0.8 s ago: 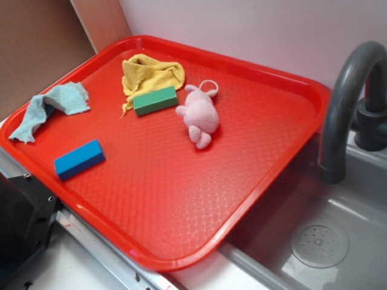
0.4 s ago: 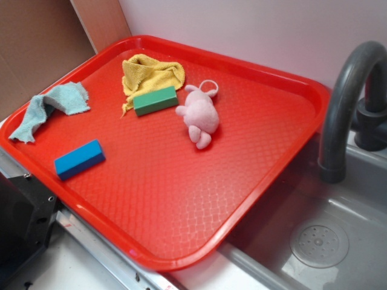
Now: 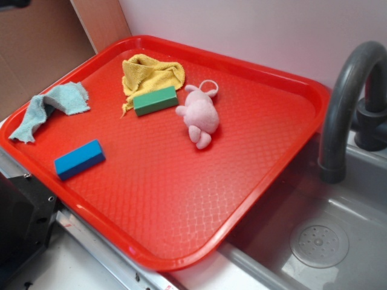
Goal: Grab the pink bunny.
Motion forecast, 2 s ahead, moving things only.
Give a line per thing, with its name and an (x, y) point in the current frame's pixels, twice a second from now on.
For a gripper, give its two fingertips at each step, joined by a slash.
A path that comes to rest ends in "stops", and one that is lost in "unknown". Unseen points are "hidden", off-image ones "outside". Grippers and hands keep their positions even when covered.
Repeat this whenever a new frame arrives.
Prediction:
pink plush bunny: (200, 115) (200, 115) (200, 115) (203, 116) (209, 117)
robot's right gripper: outside (74, 26)/(126, 10) (149, 62)/(199, 50) (192, 108)/(239, 106) (207, 128)/(248, 128)

